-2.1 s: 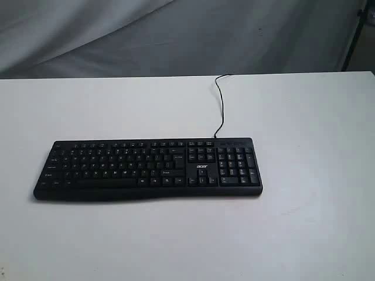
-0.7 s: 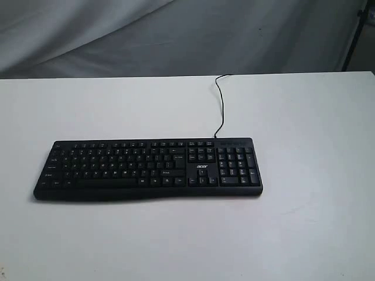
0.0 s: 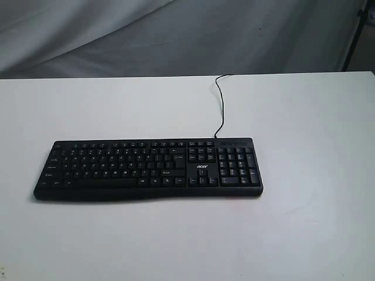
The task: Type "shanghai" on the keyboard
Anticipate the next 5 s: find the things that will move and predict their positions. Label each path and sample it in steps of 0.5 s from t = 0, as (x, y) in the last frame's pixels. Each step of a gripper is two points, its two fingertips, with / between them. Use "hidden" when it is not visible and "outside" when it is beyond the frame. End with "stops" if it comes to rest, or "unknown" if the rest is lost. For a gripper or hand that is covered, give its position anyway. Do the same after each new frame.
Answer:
black robot gripper: outside outside outside outside outside outside (81, 81)/(77, 77) (76, 111)/(73, 108) (59, 156)/(57, 153) (62, 166)/(61, 163) (65, 160)/(64, 157)

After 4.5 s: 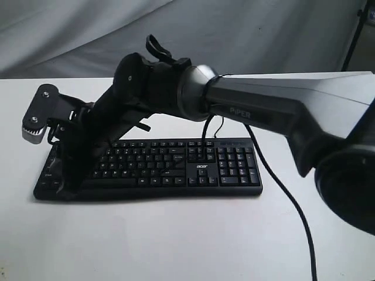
black robot gripper: (62, 166)/(61, 163) (65, 160)/(64, 157) (67, 154)/(66, 152) (69, 153)/(68, 150) (73, 157)/(72, 155) (71, 156)/(71, 154) (72, 158)/(71, 156) (74, 162)/(74, 160) (76, 165)/(75, 163) stops

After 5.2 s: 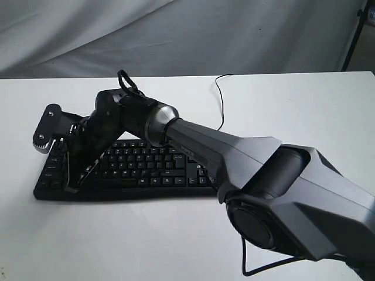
black robot gripper: (77, 168)/(76, 166) (73, 161)/(73, 159) (74, 154)/(74, 151) (91, 150)/(91, 148) (97, 153)/(97, 150) (109, 156)/(109, 154) (115, 160)/(114, 158) (114, 163)/(114, 161) stops

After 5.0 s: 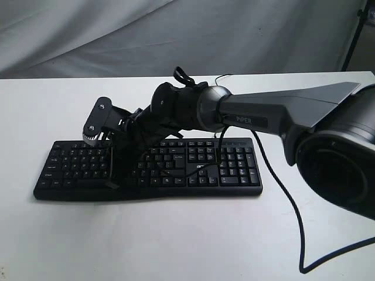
black robot gripper: (114, 166)/(113, 163) (114, 167)/(113, 165) (114, 168)/(113, 166) (107, 161)/(107, 159) (70, 158)/(70, 155) (63, 160)/(62, 158) (64, 163)/(63, 161) (65, 166)/(65, 164) stops

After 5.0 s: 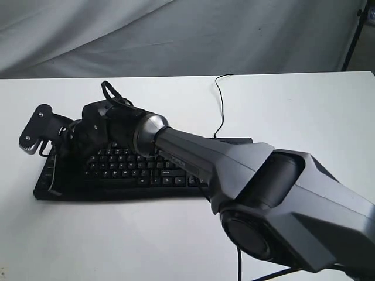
black robot gripper: (66, 167)/(65, 165) (57, 157)/(57, 155) (74, 158)/(74, 155) (91, 159)/(90, 156) (114, 160)/(114, 157) (120, 170)/(119, 167) (120, 172)/(119, 170) (119, 173)/(119, 170) (119, 173)/(118, 171) (117, 173)/(116, 170) (109, 167)/(108, 164)

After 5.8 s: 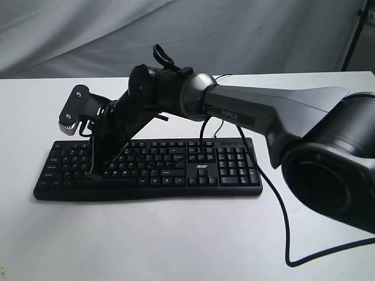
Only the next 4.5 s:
black robot gripper: (97, 157)/(96, 155) (99, 162)/(99, 160) (102, 165)/(101, 163) (103, 167)/(103, 165) (103, 167)/(103, 164) (101, 162)/(100, 160) (103, 154)/(103, 152) (109, 148)/(108, 146) (112, 158)/(111, 155) (114, 163)/(113, 161)

